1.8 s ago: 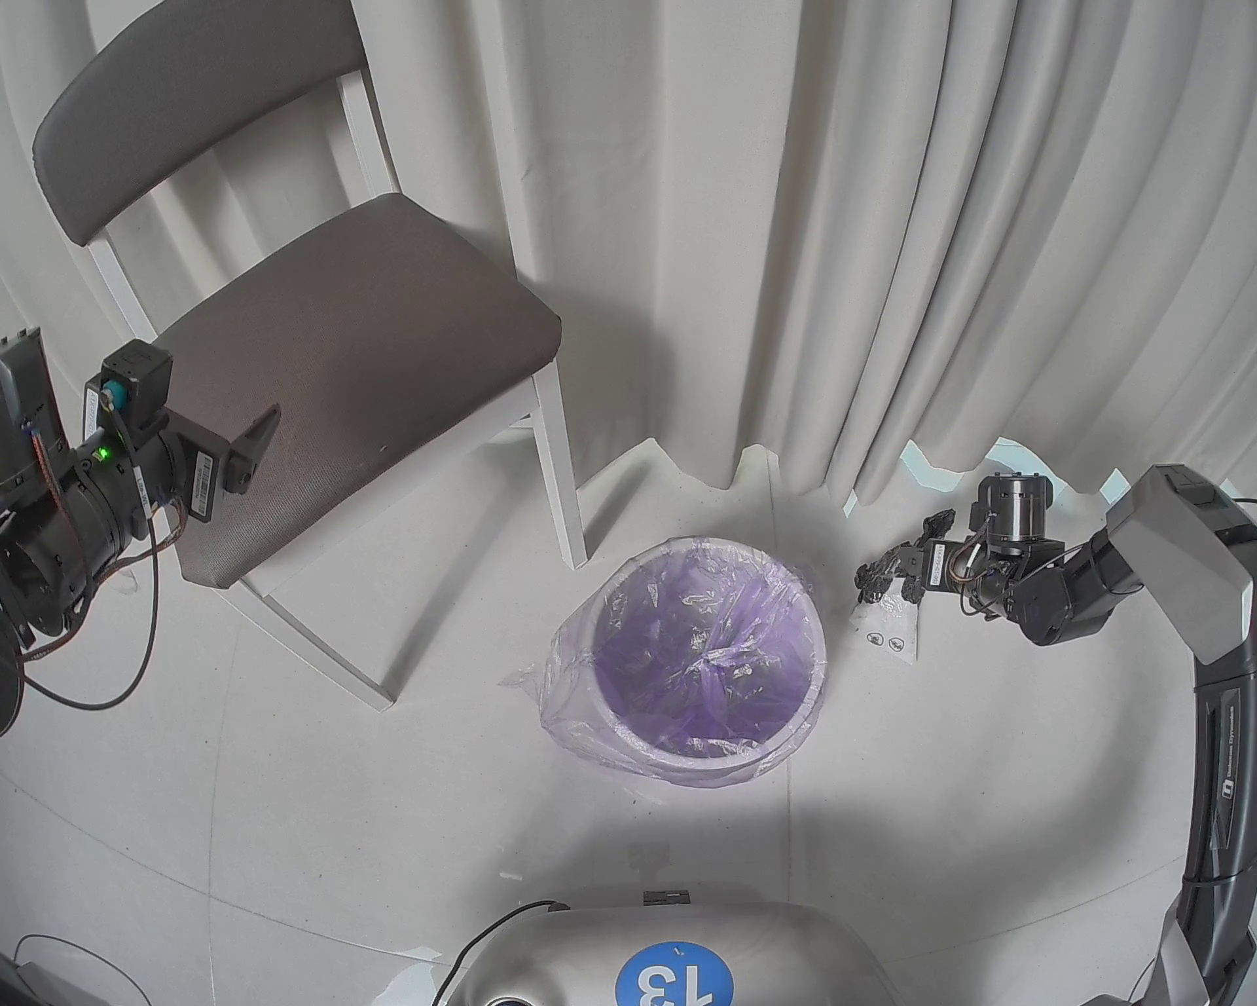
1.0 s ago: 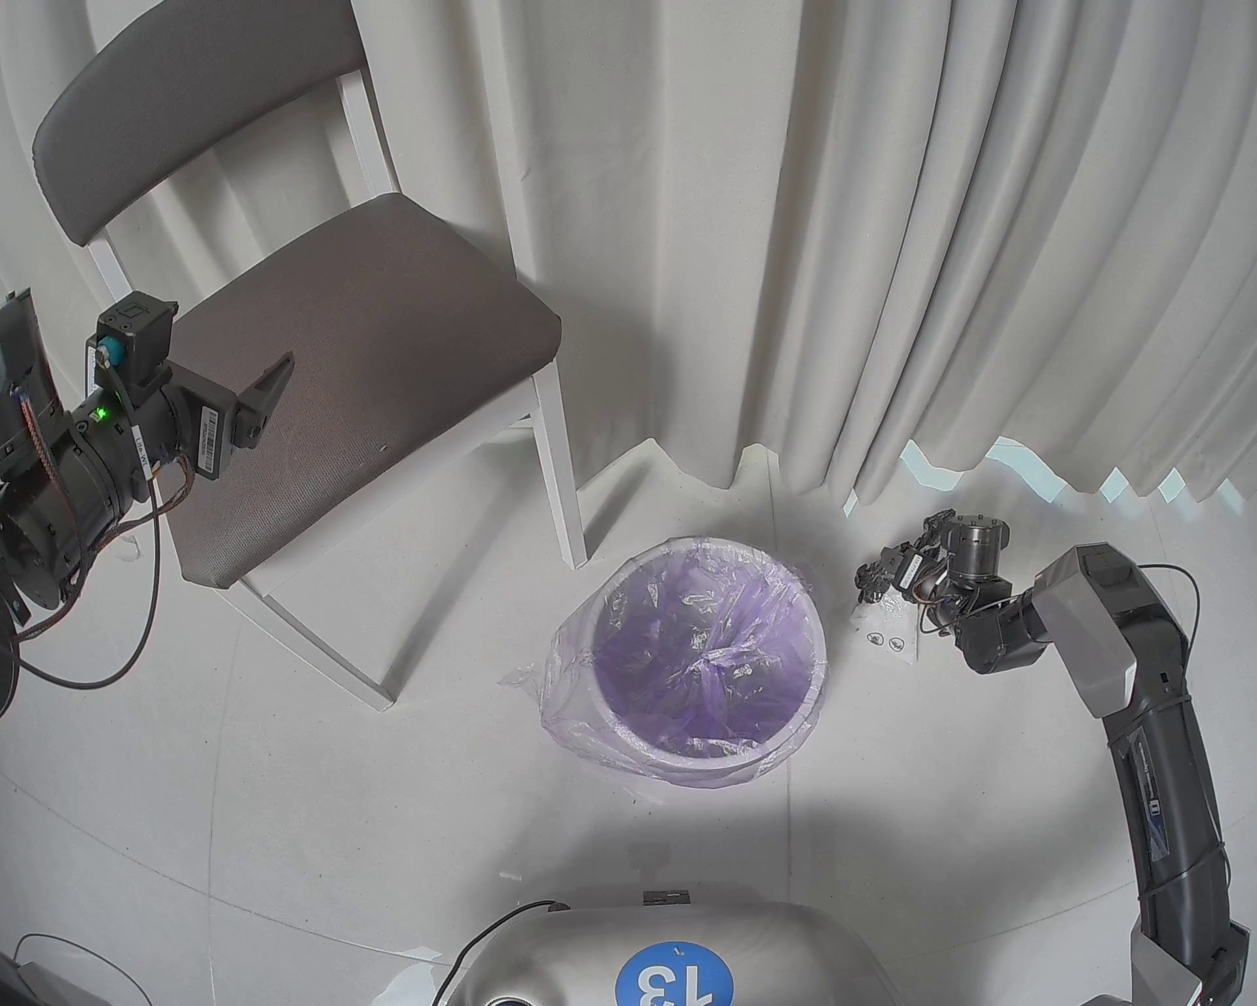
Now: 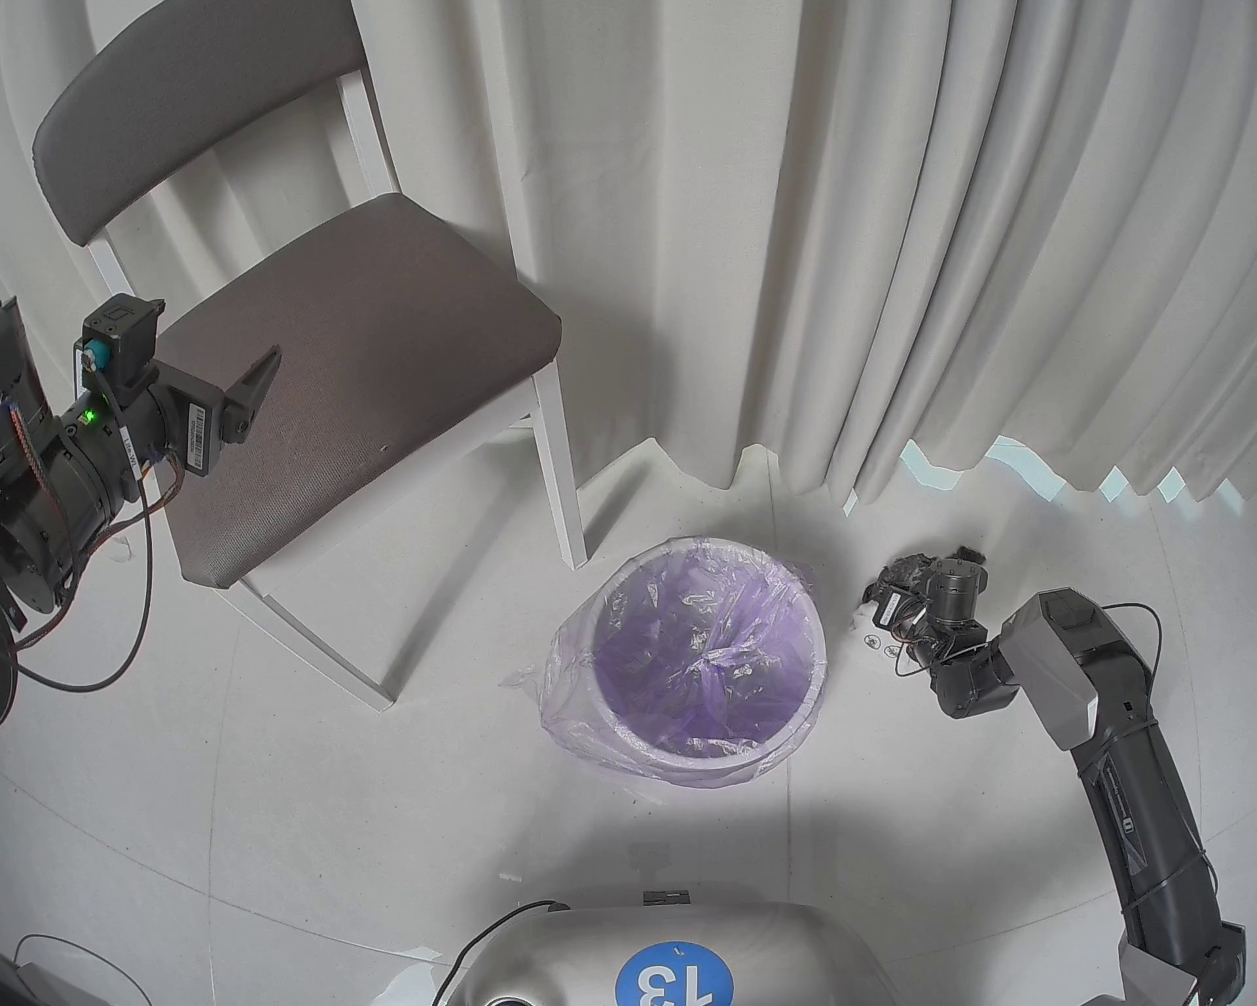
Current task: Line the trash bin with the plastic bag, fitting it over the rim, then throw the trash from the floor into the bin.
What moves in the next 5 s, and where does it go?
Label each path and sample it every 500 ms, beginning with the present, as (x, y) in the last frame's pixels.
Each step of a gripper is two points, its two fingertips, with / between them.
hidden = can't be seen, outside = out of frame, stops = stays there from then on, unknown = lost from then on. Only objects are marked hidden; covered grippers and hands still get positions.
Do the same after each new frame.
crumpled black plastic bag: (921, 578) (954, 564) (1006, 508) (1030, 394) (934, 378) (812, 504) (740, 576) (723, 605) (719, 619) (723, 602) (741, 562)
white printed wrapper: (888, 625) (925, 615) (978, 567) (991, 472) (879, 479) (766, 602) (701, 658) (687, 676) (689, 682) (695, 668) (707, 642)
robot's left gripper: (166, 312)/(275, 363) (170, 335)/(283, 383) (215, 461)/(333, 534) (168, 487)/(278, 554) (162, 496)/(272, 564) (177, 511)/(288, 586) (187, 519)/(299, 598) (190, 526)/(303, 606) (193, 533)/(306, 614) stops
robot's right gripper: (895, 594)/(904, 598) (926, 602)/(930, 604) (994, 523)/(999, 525) (1021, 372)/(1027, 373) (877, 429)/(884, 427) (755, 573)/(762, 571) (704, 617)/(710, 614) (692, 639)/(698, 638) (692, 650)/(697, 648) (692, 638)/(697, 636) (718, 598)/(724, 596)

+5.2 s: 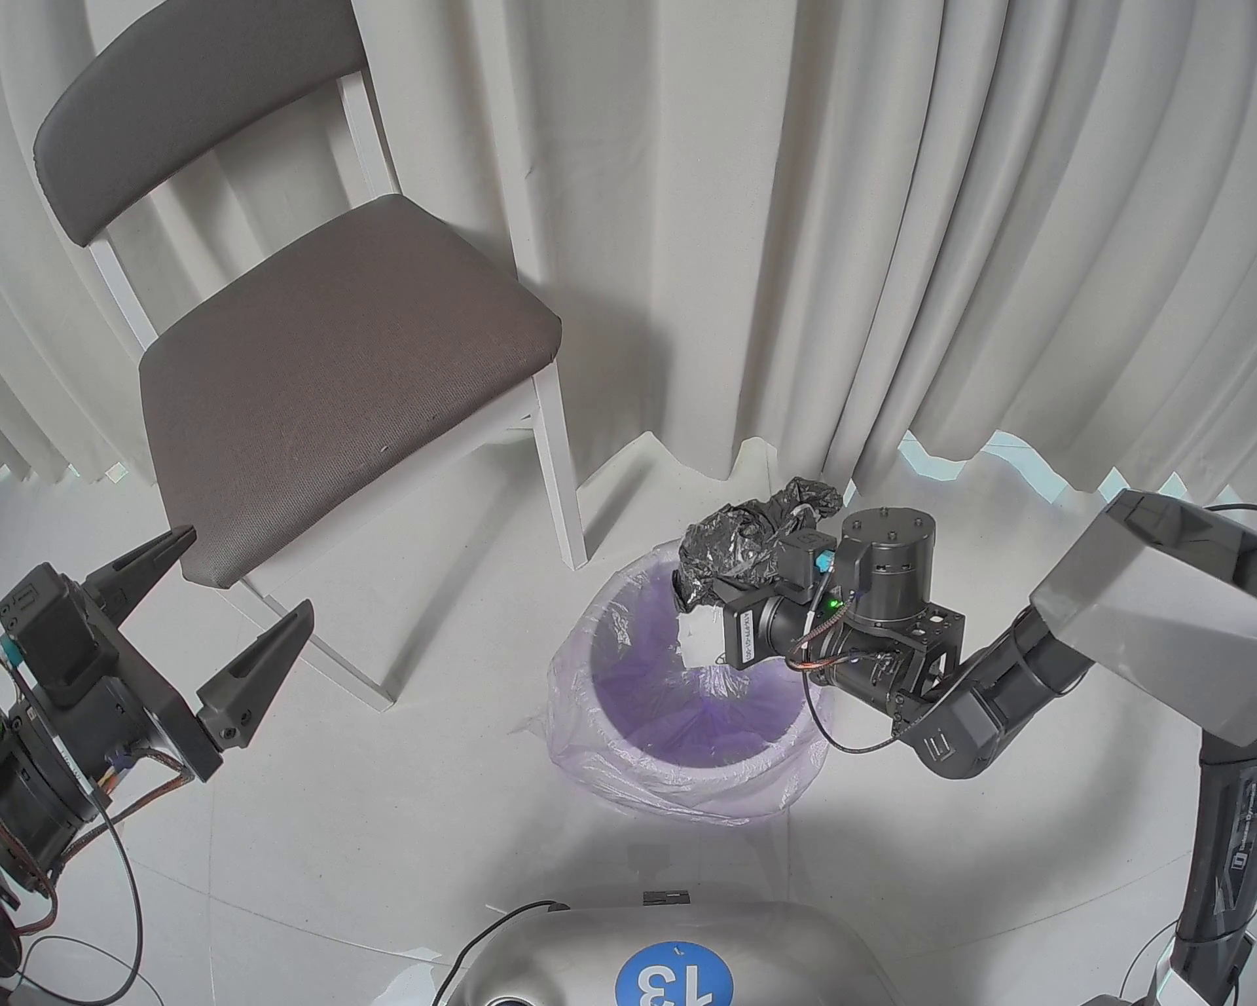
crumpled black plastic bag: (752, 540) (736, 518) (722, 539) (670, 644) (670, 644) (670, 644) (670, 644) (667, 644) (660, 645) stops
white printed wrapper: (713, 629) (695, 611) (700, 624) (721, 666) (721, 666) (721, 666) (721, 666) (720, 667) (713, 673) (704, 680) (707, 682)
robot's left gripper: (199, 543)/(312, 625) (206, 552)/(319, 635) (221, 564)/(336, 657) (220, 566)/(335, 659) (259, 613)/(373, 707) (410, 715)/(499, 795) (494, 703)/(556, 780) (552, 705)/(591, 746) (557, 712)/(560, 715) (586, 703)/(589, 705) (579, 686)/(613, 712)
robot's right gripper: (715, 578)/(722, 575) (702, 558)/(709, 556) (672, 575)/(737, 550) (662, 574)/(760, 536) (784, 654)/(866, 585) (882, 670)/(960, 597) (918, 665)/(1000, 599) (917, 690)/(998, 627) (905, 686)/(987, 626) (902, 695)/(980, 643) (911, 694)/(985, 648)

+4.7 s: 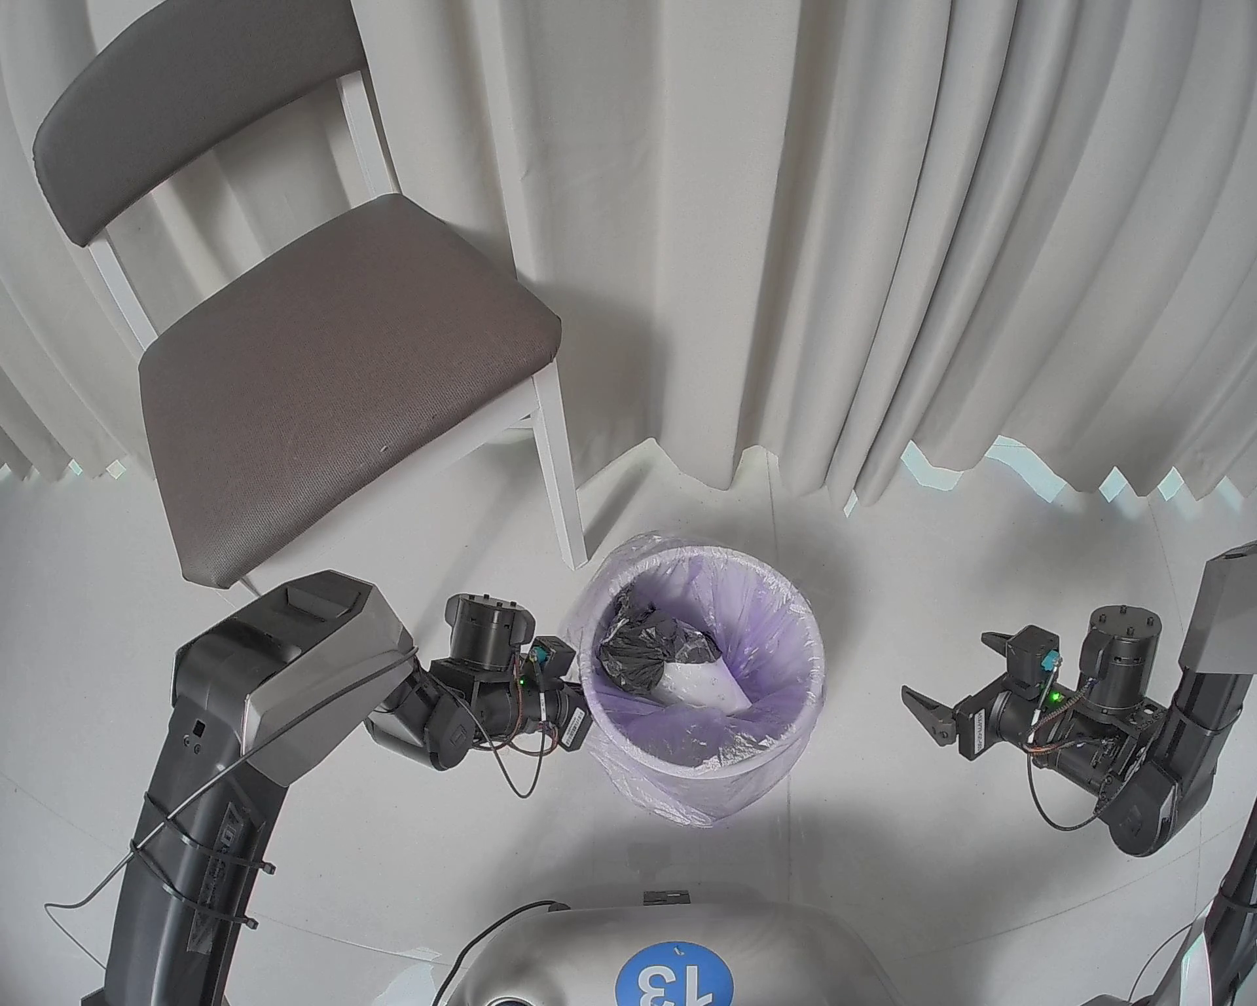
crumpled black plastic bag: (650, 644) (660, 648) (666, 650) stops
white printed wrapper: (701, 682) (711, 682) (718, 682) (719, 682) (719, 682) (719, 679) (729, 673) stops
robot's left gripper: (597, 695)/(600, 697) (549, 682)/(610, 727) (513, 671)/(577, 719) (469, 648)/(541, 694) (446, 643)/(520, 689) (430, 643)/(504, 687) (427, 644)/(501, 688) (425, 641)/(500, 684) (425, 637)/(500, 680) (437, 636)/(513, 681) (487, 675)/(553, 728)
robot's right gripper: (908, 691)/(984, 643) (915, 694)/(989, 648) (904, 723)/(973, 676) (835, 744)/(884, 674) (809, 750)/(832, 673) (810, 711)/(814, 697) (811, 686)/(812, 683) (806, 662)/(808, 659) (794, 704)/(814, 652) (859, 658)/(878, 604) (944, 567)/(972, 523)

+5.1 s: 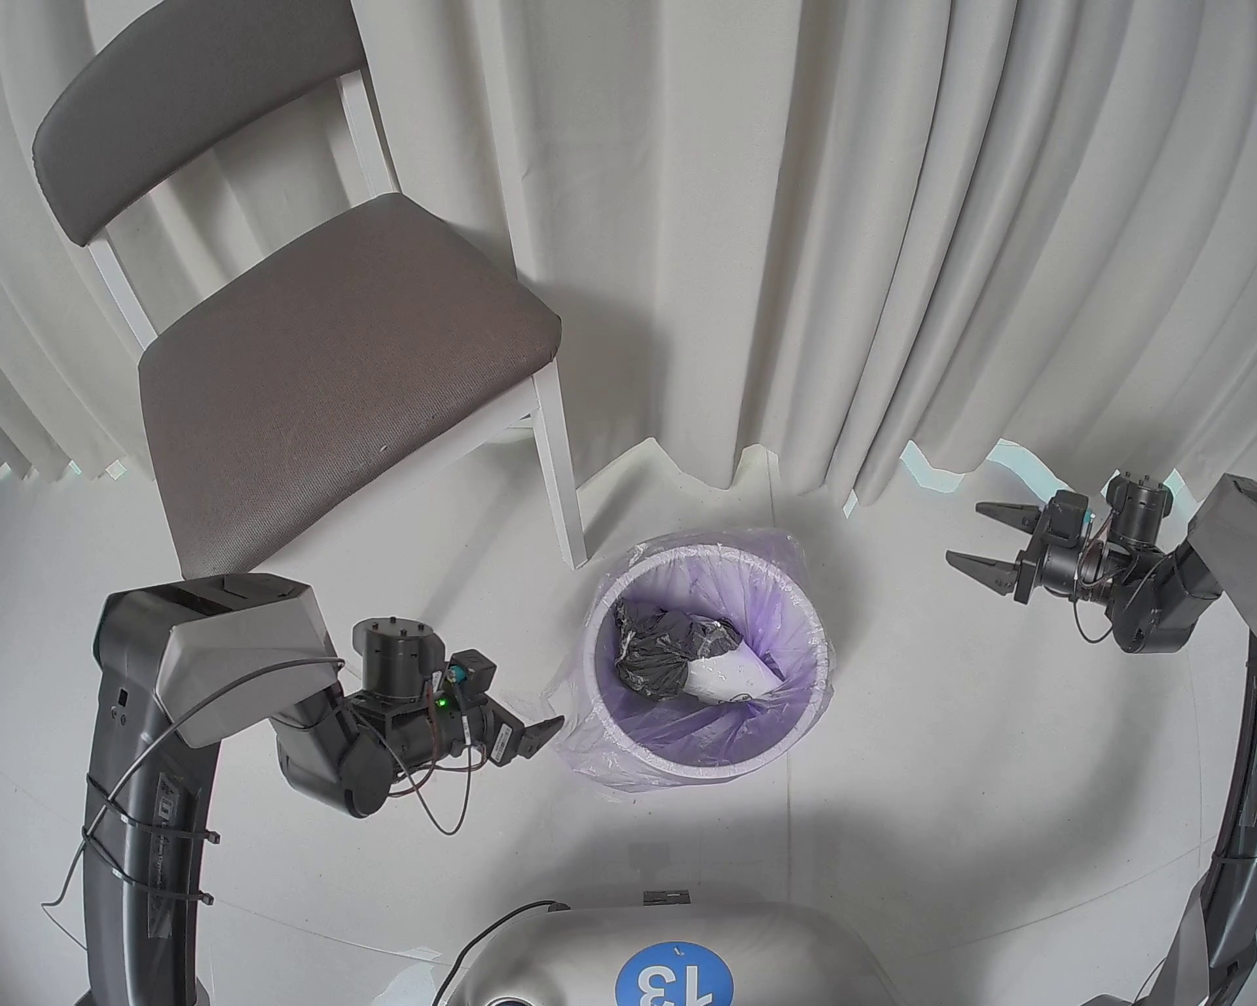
robot's left gripper: (501, 669)/(566, 722) (541, 629)/(603, 679) (524, 636)/(592, 677) (448, 644)/(524, 677) (443, 691)/(510, 740) (499, 683)/(561, 733) (528, 668)/(590, 710) (511, 685)/(574, 730) (441, 650)/(514, 708) (444, 550)/(545, 615) (270, 379)/(390, 396)
robot's right gripper: (955, 546)/(983, 503) (991, 515)/(1020, 472) (1003, 527)/(1034, 483) (1006, 550)/(1038, 502) (1010, 555)/(1042, 502) (993, 569)/(1025, 512) (984, 571)/(1016, 517) (984, 576)/(1016, 520) (1005, 597)/(1041, 534) (1061, 545)/(1128, 515) (1118, 482)/(1189, 486)

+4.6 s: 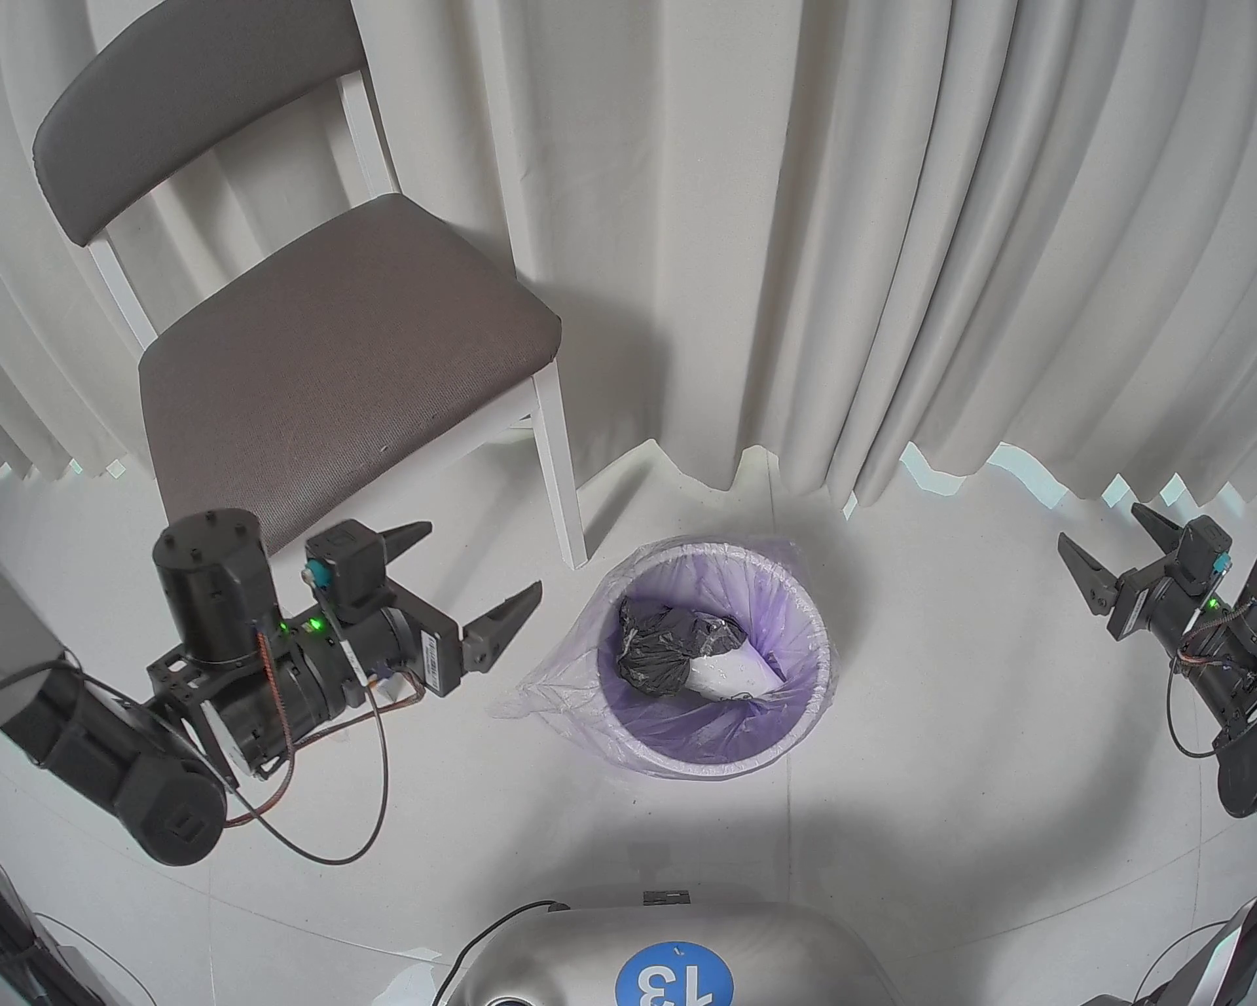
robot's left gripper: (422, 523)/(529, 583) (218, 351)/(334, 357) (25, 409)/(96, 415) outside outside outside outside outside outside/(47, 870) (59, 828)/(148, 887) (67, 834)/(161, 895)
robot's right gripper: (1073, 534)/(1143, 512) (1132, 464)/(1202, 471) (1201, 395)/outside outside outside outside outside outside outside outside outside

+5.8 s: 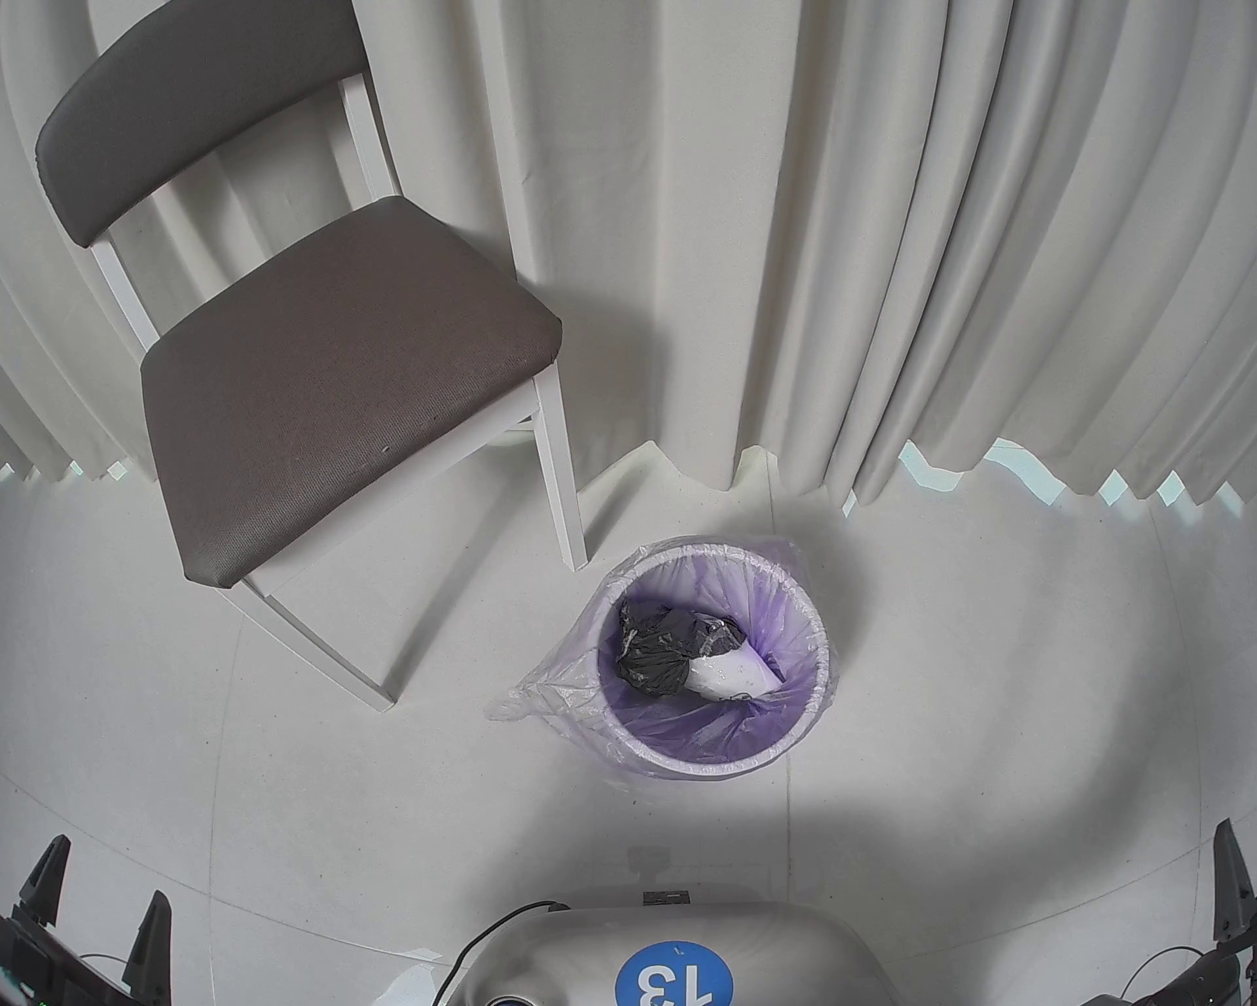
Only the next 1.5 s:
robot's right gripper: (1219, 826)/outside (1179, 856)/(1251, 784) (1160, 881)/(1244, 785) (1172, 860)/(1246, 793)

